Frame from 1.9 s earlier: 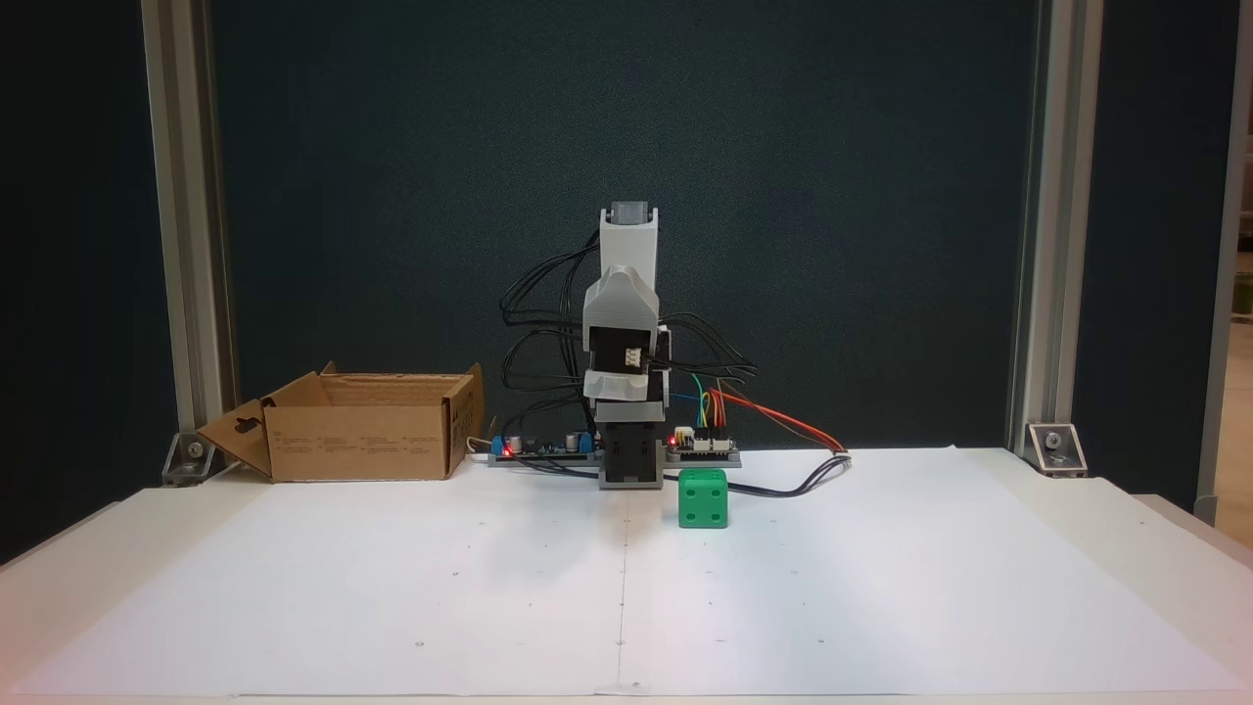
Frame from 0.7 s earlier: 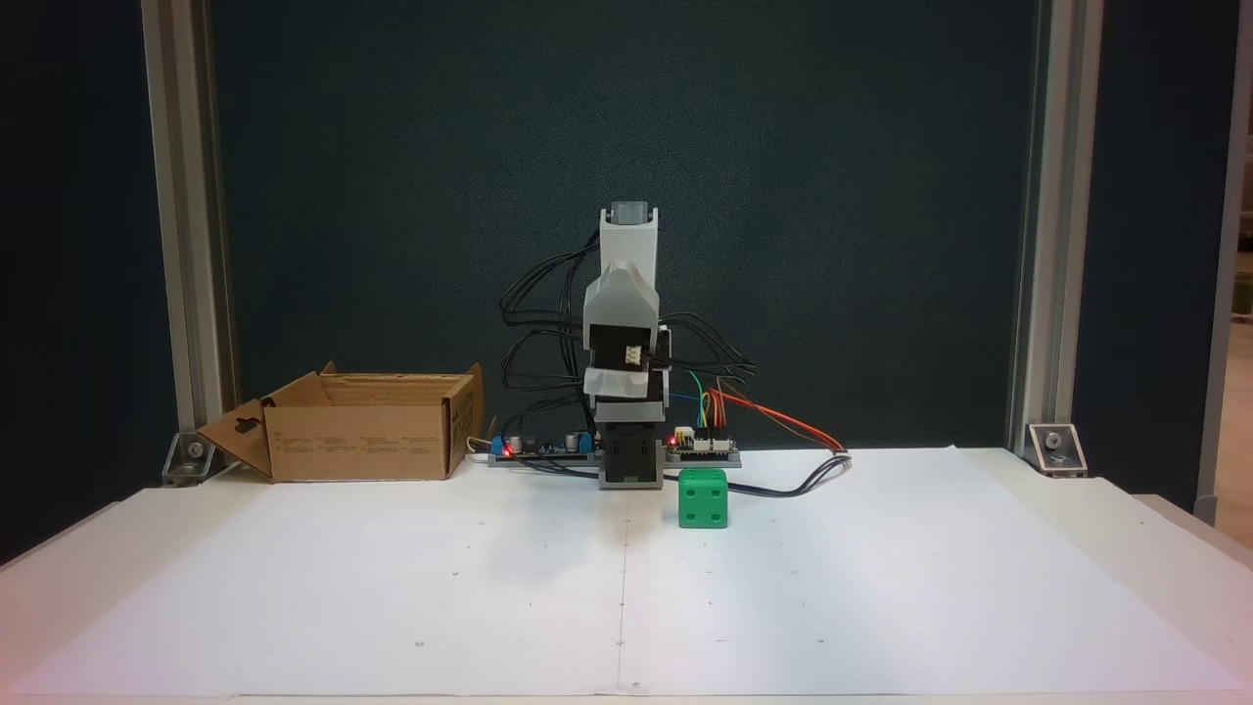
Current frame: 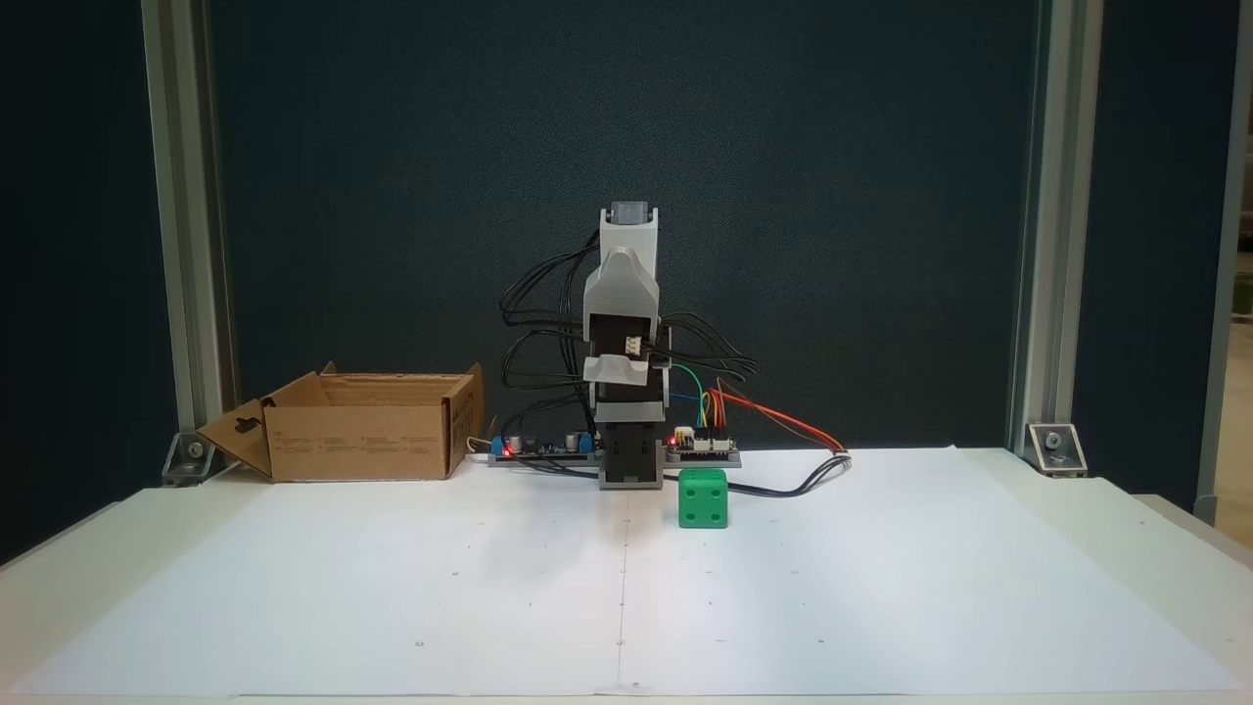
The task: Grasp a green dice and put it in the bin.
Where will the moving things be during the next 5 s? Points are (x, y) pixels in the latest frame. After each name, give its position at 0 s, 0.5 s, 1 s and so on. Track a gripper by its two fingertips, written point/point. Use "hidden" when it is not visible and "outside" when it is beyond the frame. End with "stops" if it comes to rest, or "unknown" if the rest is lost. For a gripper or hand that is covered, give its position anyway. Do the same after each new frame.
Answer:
gripper: (631, 257)/(627, 337) (630, 260)/(626, 345) (620, 241)/(639, 323) (700, 376)/(705, 393) (712, 406)/(712, 397) (699, 428)/(702, 416) (717, 457)/(717, 445) (719, 477)/(719, 461) (714, 501)/(714, 479) (711, 521)/(712, 494) (713, 529)/(715, 503)

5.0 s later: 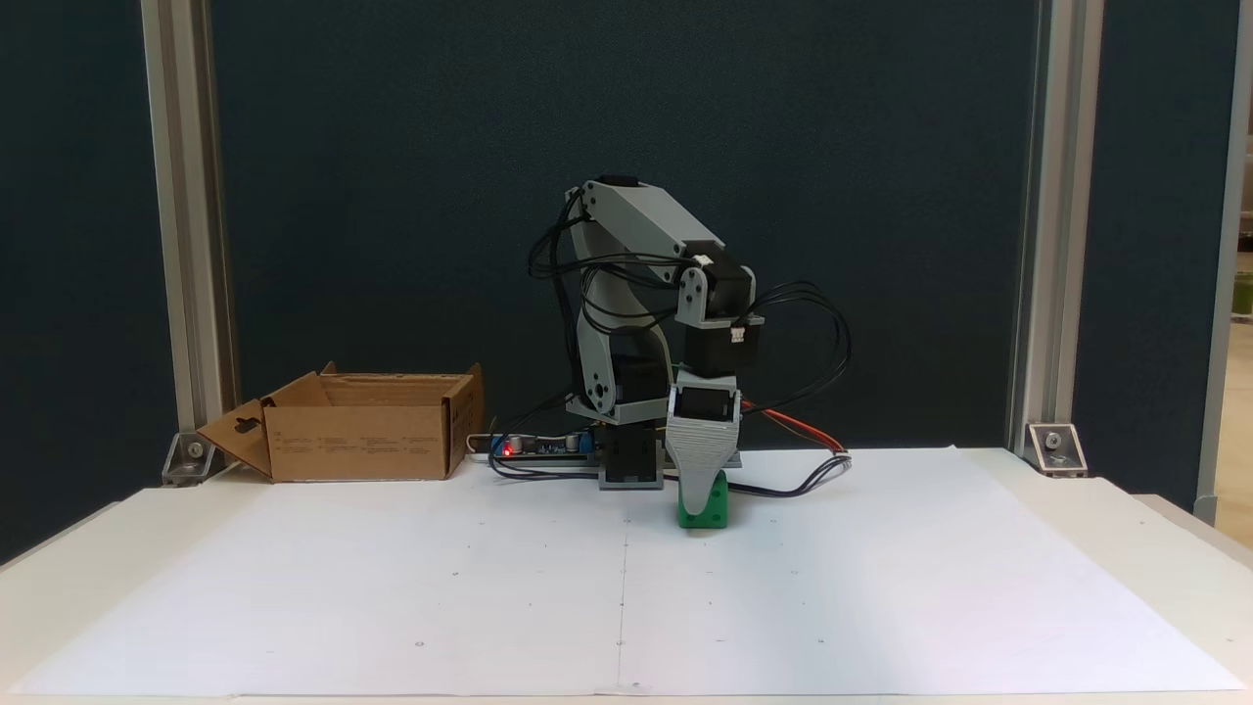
green dice: (703, 497) (702, 497) (702, 496) (701, 495) (644, 380) (599, 288) hidden hidden hidden hidden hidden
gripper: (713, 529)/(715, 503) (707, 535)/(711, 511) (710, 537)/(713, 515) (706, 537)/(709, 524) (696, 382)/(709, 380) (495, 312)/(529, 320) (356, 322)/(389, 332) (334, 373)/(382, 382) (238, 196)/(292, 253) (499, 244)/(532, 309) (631, 264)/(637, 344)

